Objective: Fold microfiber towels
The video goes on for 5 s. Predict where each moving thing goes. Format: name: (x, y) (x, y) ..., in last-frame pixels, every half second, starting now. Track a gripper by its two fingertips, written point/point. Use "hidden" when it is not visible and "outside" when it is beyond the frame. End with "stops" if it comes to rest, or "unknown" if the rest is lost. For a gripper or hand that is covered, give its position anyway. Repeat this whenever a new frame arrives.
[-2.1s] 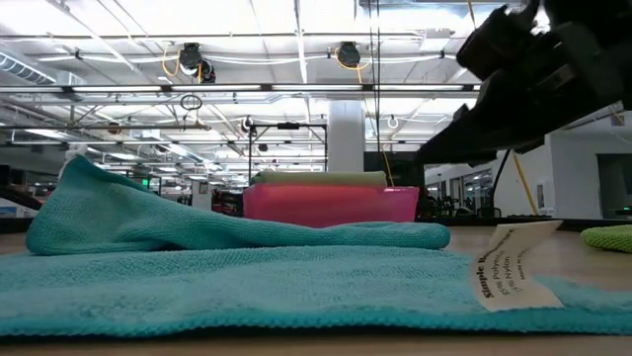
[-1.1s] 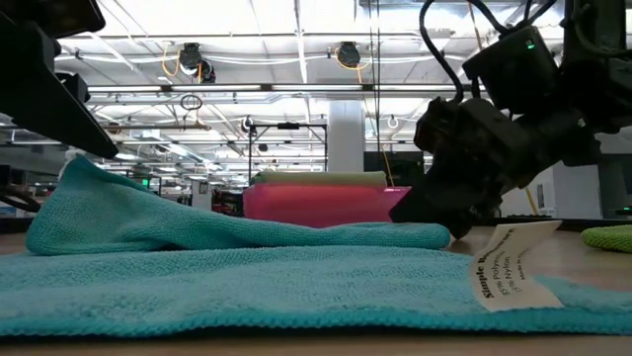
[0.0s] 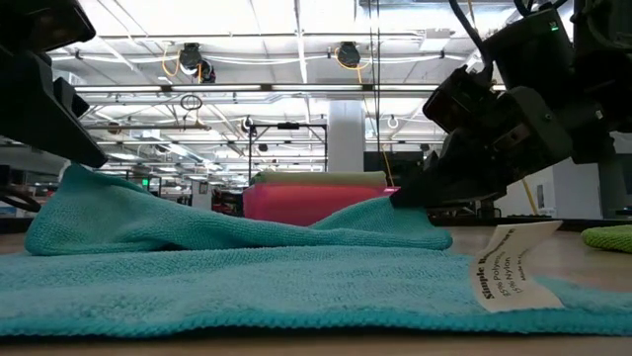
teal microfiber towel: (278, 263) (278, 263) (277, 262) (266, 252) (254, 242) (257, 246) (257, 246) (257, 246) (259, 245) (272, 240) (275, 238)
robot's left gripper: (105, 164)/(104, 163) (115, 174)/(103, 169) (108, 192)/(103, 191) (113, 134)/(111, 134) outside outside (1, 85)/outside (3, 89)/outside (14, 90)/(11, 89) (64, 90)/(62, 89) (74, 96)/(70, 95)
robot's right gripper: (393, 204)/(390, 207) (392, 201)/(389, 204) (389, 185)/(386, 190) (404, 170)/(403, 186) (396, 162)/(393, 189) (403, 175)/(400, 202) (392, 179)/(384, 195) (386, 215)/(379, 223) (381, 199)/(380, 200) (421, 147)/(420, 148) (450, 139)/(449, 141)

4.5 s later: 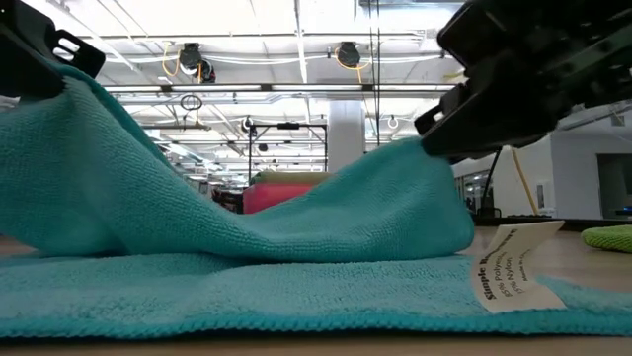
teal microfiber towel: (272, 240) (275, 238) (279, 237) (279, 228) (279, 222) (280, 232) (277, 240) (280, 253) (288, 272) stops
robot's left gripper: (64, 90)/(62, 89) (74, 96)/(70, 95) (77, 110)/(75, 109) (69, 79)/(67, 78) (79, 59)/(76, 58) (91, 92)/(85, 88) (44, 89)/(34, 82) outside outside outside (59, 217)/(22, 208)
robot's right gripper: (421, 147)/(420, 148) (450, 139)/(449, 141) (483, 151)/(481, 153) (481, 139)/(479, 141) (495, 123)/(492, 126) (496, 171)/(490, 176) (562, 130)/(519, 161) (455, 148)/(438, 168) (457, 123)/(439, 146) (464, 175)/(449, 191) (425, 208)/(422, 211)

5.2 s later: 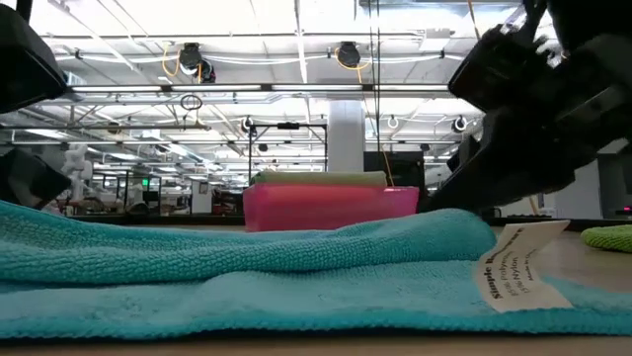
teal microfiber towel: (290, 276) (284, 282) (289, 281) (293, 279) (295, 281) (296, 284) (296, 286) (298, 288) (301, 289) (288, 273) (276, 262)
robot's left gripper: (35, 270)/outside (1, 275)/outside (144, 215)/(130, 211) (167, 259)/(160, 260) (165, 261)/(158, 262) (175, 178)/(163, 168) outside outside (114, 176)/(95, 175) (129, 251)/(124, 257) (194, 162)/(191, 161)
robot's right gripper: (431, 212)/(429, 214) (438, 195)/(435, 197) (429, 222)/(427, 223) (508, 204)/(497, 207) outside (477, 116)/(468, 123) (500, 289)/(485, 289) (520, 291)/(502, 291) (337, 150)/(334, 153) (355, 248)/(355, 248) (340, 169)/(340, 170)

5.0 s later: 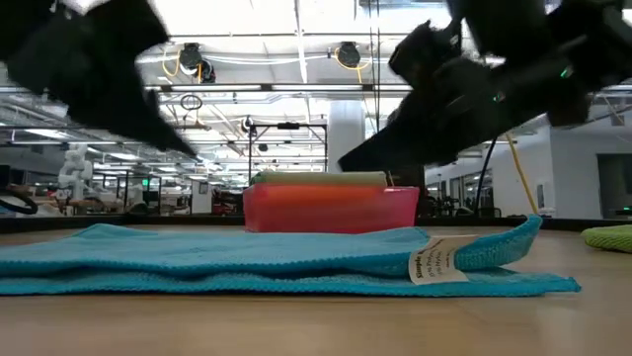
teal microfiber towel: (276, 262) (276, 262) (276, 262) (276, 262) (276, 253) (276, 240) (292, 188) (280, 170) (275, 161) (282, 142) (295, 123)
robot's left gripper: (194, 162)/(191, 161) (299, 52)/(299, 38) (487, 129)/(574, 104) (474, 227)/(536, 242) (492, 260)/(532, 281) (498, 204)/(500, 205) (448, 80)/(450, 79) outside (358, 24)/(359, 23) (317, 11)/(317, 11) outside
robot's right gripper: (340, 169)/(340, 170) (472, 150)/(468, 152) (506, 178)/(500, 178) (517, 196)/(512, 196) (513, 194)/(509, 193) (495, 164)/(489, 164) (532, 165)/(476, 161) (473, 248)/(426, 213) (464, 248)/(447, 236) (459, 160)/(458, 159) (427, 23)/(427, 23)

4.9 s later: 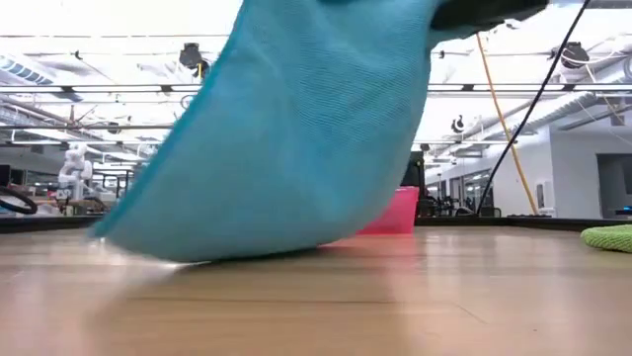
teal microfiber towel: (288, 127) (321, 117) (340, 138) (319, 166) (311, 143) (303, 120) (301, 106) (324, 128) (315, 177) (305, 195) (298, 203)
robot's left gripper: outside outside (271, 2)/(270, 1) (215, 57)/(215, 57) outside outside outside outside (212, 53)/(212, 52) (208, 97)/(208, 97) (181, 104)/(181, 104)
robot's right gripper: (430, 25)/(430, 25) (426, 27)/(426, 27) (503, 53)/(503, 53) (493, 127)/(493, 127) (444, 37)/(444, 37) outside outside outside (471, 78)/(471, 78) (444, 138)/(444, 138) (424, 134)/(424, 134)

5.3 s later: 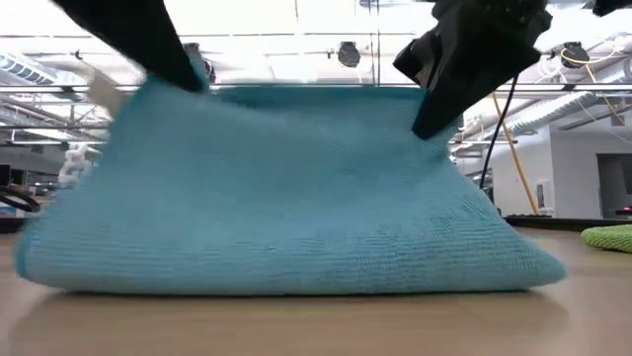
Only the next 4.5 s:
teal microfiber towel: (293, 209) (300, 233) (291, 243) (288, 247) (288, 248) (287, 249) (286, 250) (294, 251) stops
robot's left gripper: (192, 93)/(192, 93) (194, 177)/(194, 178) (194, 189)/(197, 193) (206, 155)/(214, 165) (208, 198)/(211, 203) (232, 209)/(232, 209) (238, 174)/(239, 172) (182, 261)/(181, 261) (193, 120)/(178, 107) (143, 209)/(43, 231)
robot's right gripper: (423, 131)/(423, 131) (409, 176)/(408, 176) (402, 180)/(396, 179) (377, 156)/(369, 157) (384, 188)/(380, 188) (380, 173)/(379, 173) (357, 225)/(357, 225) (372, 253)/(372, 253) (482, 159)/(450, 164) (549, 215)/(466, 200)

